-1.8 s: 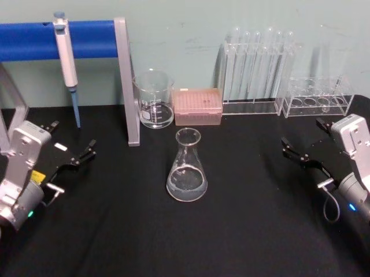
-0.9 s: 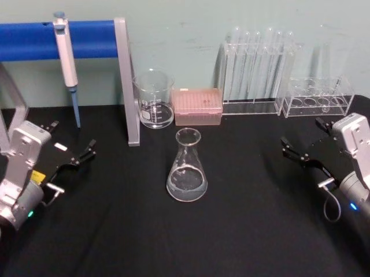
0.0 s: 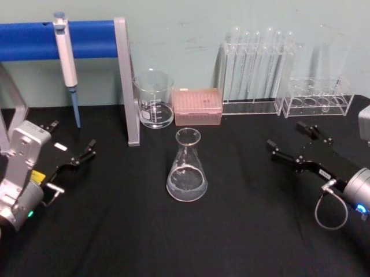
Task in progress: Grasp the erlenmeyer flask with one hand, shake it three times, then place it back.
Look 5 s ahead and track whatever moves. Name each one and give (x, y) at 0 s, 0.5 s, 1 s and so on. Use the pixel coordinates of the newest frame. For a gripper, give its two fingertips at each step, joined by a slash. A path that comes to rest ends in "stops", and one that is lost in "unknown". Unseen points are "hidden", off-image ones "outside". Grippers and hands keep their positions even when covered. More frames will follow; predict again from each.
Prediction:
robot's right gripper: (273, 144)/(301, 126) (251, 154)/(278, 134) (228, 162)/(253, 140) (210, 163)/(235, 140) (192, 160)/(216, 136) (181, 160)/(204, 136) (174, 158)/(198, 134) (170, 156)/(193, 132) (169, 154)/(193, 131) (172, 151)/(189, 134) (175, 148)/(186, 137)

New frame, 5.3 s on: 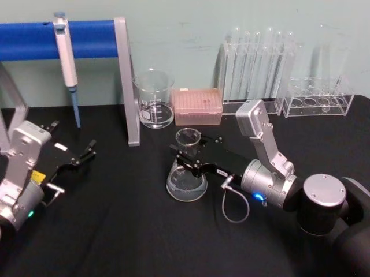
glass erlenmeyer flask: (187, 167) (185, 158) (186, 143) (189, 124) (185, 126) (180, 128) (157, 150) (143, 164) (141, 165) (165, 139) (198, 116)
robot's right gripper: (175, 148)/(186, 137) (176, 142)/(187, 132) (174, 121)/(185, 111) (181, 98)/(194, 88) (184, 96)/(197, 86) (170, 105)/(182, 94) (144, 127)/(155, 113) (124, 148)/(133, 132) (122, 151)/(131, 135) (153, 114)/(164, 102) (190, 90)/(203, 81)

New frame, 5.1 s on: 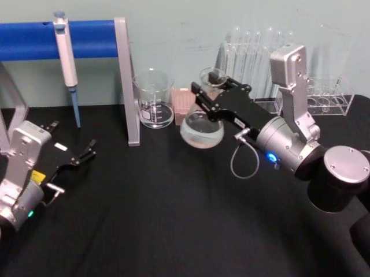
glass erlenmeyer flask: (205, 111) (230, 103) (212, 111) (191, 122) (165, 147) (149, 168) (146, 178) (152, 164) (170, 139) (199, 116) (221, 107)
robot's right gripper: (197, 87)/(212, 79) (224, 78)/(240, 72) (222, 80)/(238, 73) (181, 99)/(194, 89) (150, 125)/(160, 111) (134, 148)/(142, 132) (131, 161)/(136, 143) (133, 154)/(139, 136) (158, 115)/(169, 102) (192, 91)/(206, 83) (219, 80)/(234, 74)

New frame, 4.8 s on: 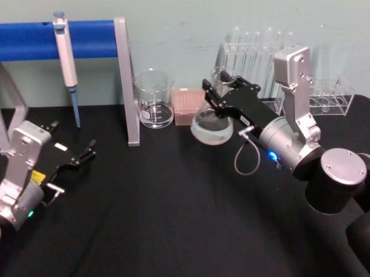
glass erlenmeyer flask: (215, 109) (230, 103) (229, 103) (205, 114) (183, 129) (177, 137) (176, 138) (179, 144) (182, 151) (184, 159) (184, 163)
robot's right gripper: (209, 84)/(223, 77) (226, 77)/(241, 72) (225, 78)/(240, 73) (198, 87)/(212, 80) (172, 107)/(184, 96) (165, 116)/(176, 104) (164, 117)/(175, 105) (166, 123)/(177, 110) (170, 132)/(181, 121) (173, 140)/(183, 129) (173, 144)/(183, 133)

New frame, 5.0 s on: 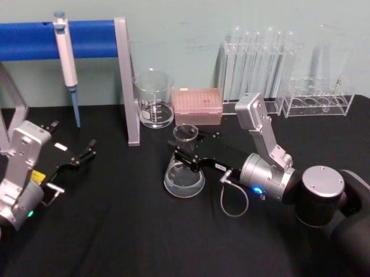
robot's right gripper: (173, 144)/(183, 133) (174, 145)/(184, 134) (174, 145)/(184, 134) (168, 150)/(189, 129) (167, 151)/(190, 128) (171, 152)/(194, 128) (183, 158)/(205, 132) (197, 161)/(217, 134) (208, 148)/(229, 122) (227, 116)/(256, 98) (230, 136)/(260, 122)

